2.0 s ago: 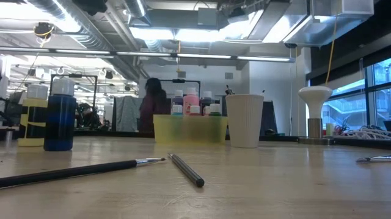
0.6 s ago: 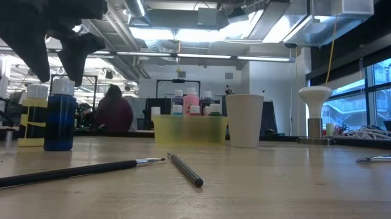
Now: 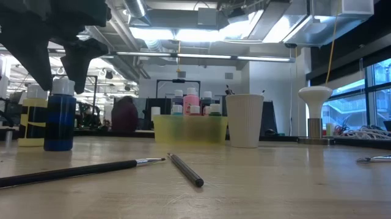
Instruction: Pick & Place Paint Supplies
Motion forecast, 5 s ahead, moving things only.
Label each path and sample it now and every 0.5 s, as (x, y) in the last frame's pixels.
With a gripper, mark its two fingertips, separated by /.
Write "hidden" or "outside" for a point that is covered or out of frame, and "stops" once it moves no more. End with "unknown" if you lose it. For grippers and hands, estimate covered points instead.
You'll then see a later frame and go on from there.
blue paint bottle: (60, 114) (61, 114) (62, 115) (70, 96) (78, 76) (102, 75) (135, 86) (169, 96) (167, 108) (166, 117) (165, 120)
robot's left gripper: (82, 93)/(54, 89) (84, 94)/(57, 91) (79, 97)/(57, 94) (75, 106)/(57, 105) (80, 89)/(64, 87) (126, 30)/(115, 23) (158, 54)/(155, 50) (169, 91)/(167, 88) (170, 97)/(170, 96) (165, 115)/(164, 115) (166, 118)/(165, 118)

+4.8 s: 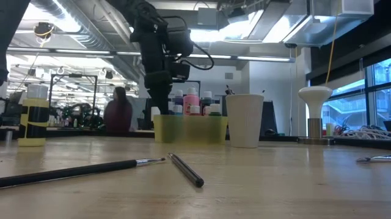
robot's left gripper: (166, 118)/(166, 118) (164, 119)/(164, 119) (165, 119)/(164, 119) (165, 119)/(165, 118) (165, 111)/(164, 109) (154, 78)/(153, 74) (128, 32)/(124, 23) (118, 25)/(113, 16) (124, 18)/(120, 8) (133, 17)/(129, 7) (133, 18)/(129, 8)
robot's right gripper: outside outside outside outside outside outside outside (319, 11)/(297, 30) outside/(365, 30) outside (387, 95)/(377, 100)

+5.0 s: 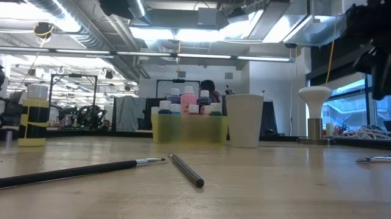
black-handled paintbrush: (385, 159) (385, 159) (385, 159) (385, 159) (385, 159) (383, 158) (356, 121) (322, 74) (293, 40) (279, 52) (239, 43)
robot's left gripper: (133, 18)/(129, 8) (135, 25)/(134, 14) (159, 30)/(160, 20) (179, 39)/(180, 30) (179, 41)/(180, 32) (176, 36)/(174, 24) (175, 30)/(171, 18) (159, 40)/(152, 33) (154, 40)/(147, 32) (153, 40)/(148, 31) (150, 42)/(144, 34)
robot's right gripper: (387, 95)/(377, 100) (352, 64)/(336, 70) (374, 120)/(354, 120) (375, 147)/(352, 146) (377, 172)/(354, 168) (369, 172)/(364, 171) (324, 110)/(323, 110) (275, 3)/(275, 3) (283, 21)/(283, 21) (279, 35)/(279, 35) (240, 26)/(240, 26)

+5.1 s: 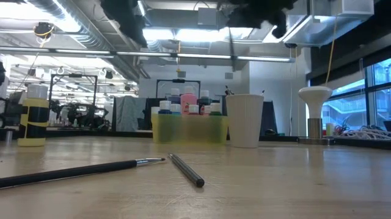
black-handled paintbrush: (231, 41) (244, 72) (246, 100) (237, 116) stops
robot's left gripper: (146, 45)/(140, 35) (133, 34)/(125, 23) (131, 30)/(123, 19) (110, 23)/(97, 5) (74, 43)/(67, 35) (56, 54)/(52, 49) (50, 70)/(44, 65) (37, 83)/(30, 77) (43, 91)/(35, 85) (37, 100)/(30, 97) (44, 101)/(37, 98)
robot's right gripper: (228, 25)/(228, 25) (238, 49)/(238, 49) (231, 55)/(234, 56) (221, 40)/(235, 47) (208, 30)/(222, 40) (199, 16)/(209, 32) (197, 10)/(205, 28) (196, 5)/(203, 25) stops

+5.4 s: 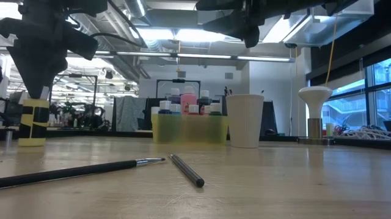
yellow paint bottle with black tape: (35, 116) (46, 103) (58, 90) (114, 69) (154, 80) (167, 91) (171, 101) (173, 114) hidden hidden hidden
robot's left gripper: (43, 101)/(38, 98) (44, 100)/(41, 99) (63, 75)/(60, 72) (123, 52)/(122, 49) (161, 69)/(161, 67) (174, 78)/(175, 76) (173, 89)/(174, 87) (173, 103)/(174, 102) (174, 112)/(177, 110) (182, 78)/(185, 74) (178, 32)/(181, 23)
robot's right gripper: (196, 6)/(203, 26) (196, 6)/(203, 26) outside outside outside outside outside outside outside outside outside

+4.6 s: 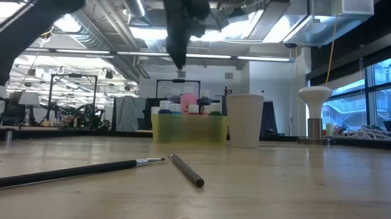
robot's left gripper: (180, 69)/(183, 65) (179, 24)/(180, 13) outside (181, 0)/outside outside (189, 1)/outside stops
robot's right gripper: outside outside outside/(307, 5) outside/(364, 78) outside outside outside outside outside outside (375, 57)/(375, 57)

